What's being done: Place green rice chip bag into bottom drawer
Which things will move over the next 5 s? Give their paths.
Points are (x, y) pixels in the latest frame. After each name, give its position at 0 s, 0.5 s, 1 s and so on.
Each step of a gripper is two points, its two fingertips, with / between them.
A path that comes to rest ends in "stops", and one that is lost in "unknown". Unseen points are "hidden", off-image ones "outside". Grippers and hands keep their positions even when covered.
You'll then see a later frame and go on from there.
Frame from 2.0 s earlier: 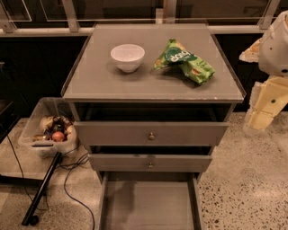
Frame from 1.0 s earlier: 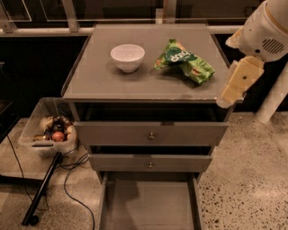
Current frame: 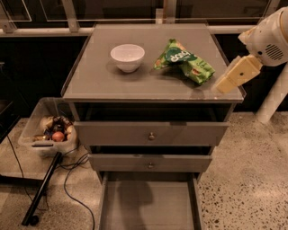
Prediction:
robot gripper: (214, 92)/(239, 37) (202, 86)/(228, 32) (192, 82)/(216, 29) (184, 80)/(206, 30) (178, 82)/(199, 35) (173, 83)/(191, 40) (173, 84)/(191, 43) (176, 80)/(192, 48) (178, 74)/(188, 53) (180, 69)/(186, 56) (183, 67)/(189, 57)

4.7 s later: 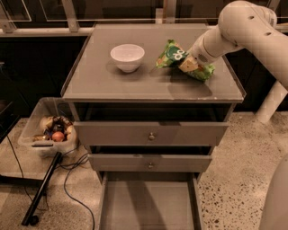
green rice chip bag: (185, 61) (189, 62) (193, 63) (198, 64) (204, 67) (215, 80) (221, 97) (218, 116) (202, 138) (189, 159) (176, 173)
robot gripper: (180, 67)/(186, 57) (185, 67)/(191, 57) (189, 67)/(195, 56) (194, 69)/(201, 57) (201, 73)/(207, 58) (213, 87)/(219, 70) (219, 105)/(226, 87) (216, 123)/(223, 106) (201, 145)/(205, 128) (189, 166)/(191, 149) (176, 180)/(176, 164)

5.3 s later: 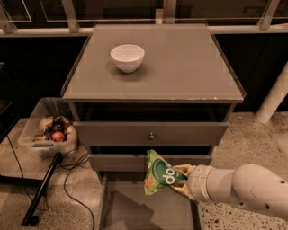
green rice chip bag: (170, 178) (166, 179) (164, 183) (162, 190) (160, 196) (161, 196) (162, 197) (161, 197) (162, 198) (162, 199) (162, 201)
robot gripper: (171, 186)/(171, 169) (167, 187)/(168, 171) (164, 191)/(165, 176) (163, 197)/(163, 182) (161, 203)/(161, 189) (162, 203)/(162, 190) (163, 204)/(163, 190) (162, 203)/(162, 191) (162, 203)/(162, 191) (162, 205)/(163, 193) (162, 206)/(163, 195)

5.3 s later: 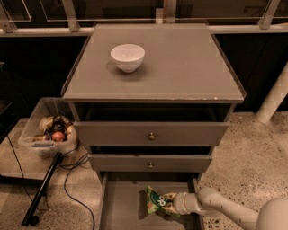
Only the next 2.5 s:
green rice chip bag: (162, 202) (161, 204) (161, 204) (160, 205) (159, 210) (158, 212)
robot gripper: (162, 208)/(163, 196) (162, 209)/(162, 198) (161, 209)/(162, 198) (160, 211)/(161, 198) (159, 214)/(161, 198) (159, 217)/(161, 197)

